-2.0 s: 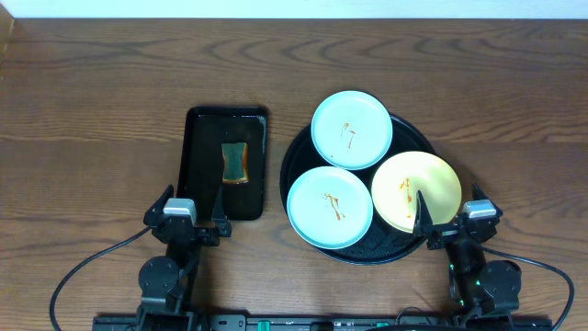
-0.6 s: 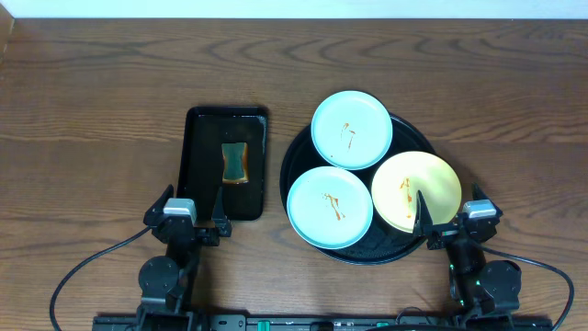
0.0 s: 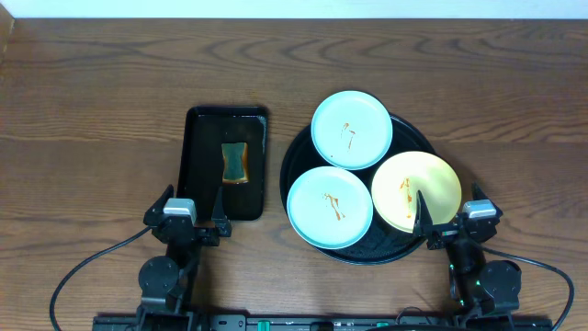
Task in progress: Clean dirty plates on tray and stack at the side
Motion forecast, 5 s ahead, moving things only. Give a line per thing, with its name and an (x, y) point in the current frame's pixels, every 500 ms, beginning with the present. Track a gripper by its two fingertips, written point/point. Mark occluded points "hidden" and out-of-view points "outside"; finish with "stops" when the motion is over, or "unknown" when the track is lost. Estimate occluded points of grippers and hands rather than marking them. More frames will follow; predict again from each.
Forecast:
robot's left gripper: (172, 187)/(219, 190) (172, 190)/(219, 191) (169, 194)/(216, 191) (176, 196)/(223, 193) (177, 189)/(224, 186) (189, 143)/(228, 139) (212, 163)/(239, 160) (228, 160)/(250, 160) (237, 164)/(239, 164) (231, 146)/(233, 146) (233, 167)/(234, 167)
robot's right gripper: (420, 192)/(470, 185) (420, 192)/(468, 187) (419, 196)/(467, 195) (398, 189)/(441, 189) (389, 192)/(429, 192) stops

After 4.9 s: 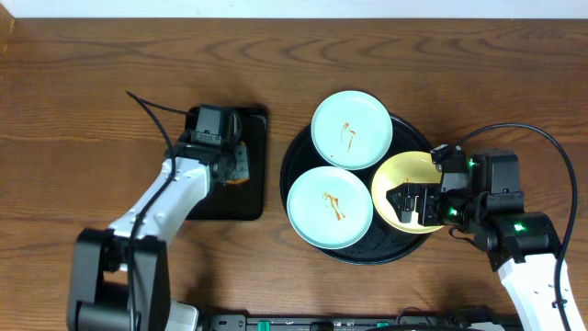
green and orange sponge: (236, 163) (237, 169) (233, 144) (223, 116) (217, 106) (217, 107) (217, 109) (217, 111) (218, 113) (235, 138) (252, 163)
robot's left gripper: (232, 164)/(234, 164) (233, 168)/(235, 168) (228, 144)/(229, 144) (217, 119)/(219, 119) (210, 110)/(212, 110) (209, 112)/(212, 112) (210, 117)/(212, 117) (210, 117)/(212, 117) (211, 117)/(213, 117) (227, 146)/(229, 146) (251, 174)/(253, 174)
robot's right gripper: (389, 194)/(428, 193) (387, 199)/(425, 199) (367, 218)/(396, 217) (361, 221)/(377, 223) (357, 220)/(368, 222) (361, 222)/(370, 223) (366, 220)/(366, 220) stops

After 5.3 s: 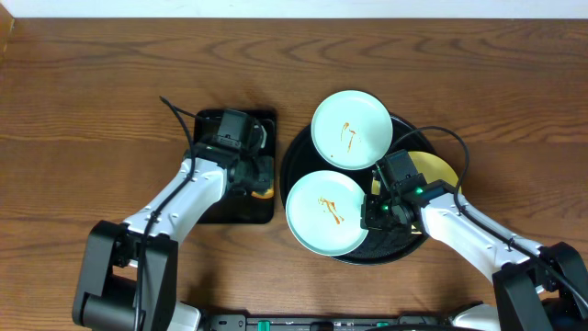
green and orange sponge: (262, 178) (270, 170) (294, 178) (341, 211) (345, 216) (312, 195) (265, 177) (243, 169) stops
light blue plate: (328, 212) (328, 212) (328, 212) (329, 212) (329, 211) (327, 212) (327, 213) (334, 213) (346, 215) (341, 218) (336, 215)
robot's left gripper: (264, 178)/(265, 178) (263, 177)/(264, 177) (306, 172)/(308, 172) (341, 212)/(343, 212) (340, 214)/(342, 214) (302, 193)/(304, 193) (249, 165)/(251, 165) (237, 169)/(239, 169) stops
robot's right gripper: (366, 220)/(366, 220) (366, 220)/(366, 220) (366, 220)/(366, 220) (366, 220)/(366, 220) (365, 220)/(365, 220) (364, 220)/(364, 220) (362, 211)/(362, 211) (382, 206)/(382, 206) (390, 190)/(390, 190) (383, 212)/(383, 212) (372, 199)/(372, 199)

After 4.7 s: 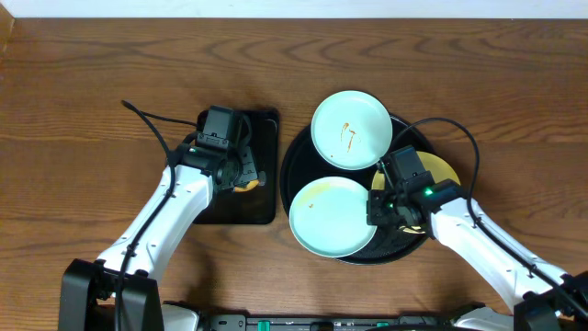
light blue plate: (333, 217) (338, 214) (339, 213) (331, 210) (344, 191) (361, 176) (358, 167) (364, 159) (400, 140) (475, 145) (505, 160)
robot's right gripper: (374, 211)/(374, 211) (379, 209)/(379, 209) (376, 200)/(376, 200) (370, 200)/(370, 200) (383, 180)/(383, 180) (408, 161)/(408, 161) (381, 153)/(381, 153) (398, 147)/(398, 147) (445, 141)/(445, 141) (530, 158)/(530, 158) (547, 188)/(547, 188)

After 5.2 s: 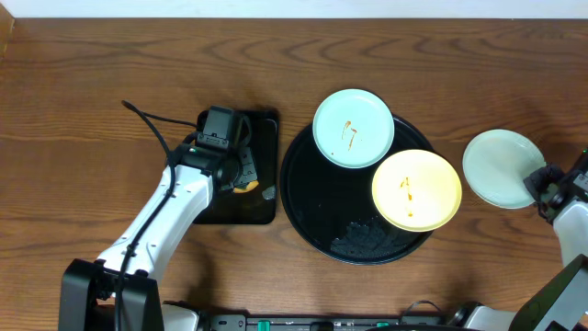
green and orange sponge: (244, 174) (244, 174) (244, 174) (244, 174) (281, 190) (328, 210) (356, 222) hidden hidden hidden hidden
light blue plate: (354, 128) (354, 128) (354, 128) (354, 128) (354, 128) (354, 128) (361, 131) (379, 138) (397, 146) (392, 144) (382, 140)
yellow plate: (416, 190) (416, 190) (409, 191) (390, 206) (372, 211) (358, 213) (346, 211) (339, 201) (333, 192) (325, 194) (322, 199)
robot's left gripper: (239, 171)/(240, 171) (239, 171)/(240, 171) (239, 171)/(240, 171) (239, 171)/(240, 171) (266, 174)/(268, 174) (335, 196)/(337, 197) (350, 227)/(352, 227) (306, 189)/(308, 189) (303, 187)/(305, 187) (314, 172)/(317, 173) (301, 188)/(303, 189)
robot's right gripper: (541, 180)/(549, 191) (454, 186)/(465, 196) (447, 204)/(448, 204) (431, 217)/(431, 217) (400, 216)/(400, 216) (388, 215)/(388, 215) (390, 216)/(390, 216) (387, 214)/(388, 214) (364, 199)/(375, 200) (360, 201)/(360, 201) (360, 202)/(360, 202)

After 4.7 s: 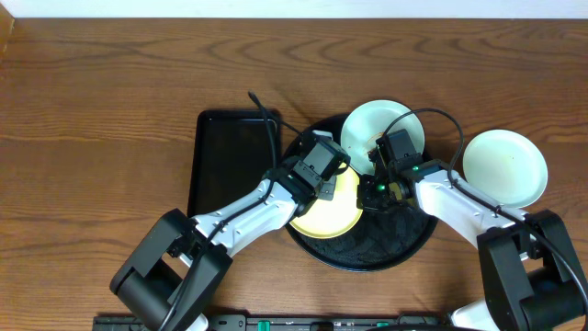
green and orange sponge: hidden hidden hidden hidden (248, 155) (250, 155) (246, 157) (235, 164) (232, 167) (233, 167) (236, 170)
yellow plate: (322, 199) (322, 199) (342, 180) (406, 148) (458, 118) (453, 111) (455, 115) (482, 133) (513, 151) (519, 170) (504, 167)
robot's left gripper: (314, 173)/(317, 173) (300, 186)/(301, 187) (255, 160)/(257, 160) (243, 155)/(244, 155) (246, 156)/(247, 156) (248, 156)/(249, 155) (248, 155)/(249, 155) (222, 167)/(223, 167) (225, 168)/(227, 168) (229, 168)/(231, 167) (229, 170)/(234, 170)
robot's right gripper: (360, 201)/(360, 201) (360, 201)/(360, 201) (386, 176)/(386, 176) (453, 144)/(453, 144) (495, 124)/(495, 124) (490, 114)/(490, 114) (480, 101)/(480, 101) (532, 147)/(532, 147) (570, 180)/(570, 180) (561, 195)/(561, 195) (524, 147)/(540, 162)

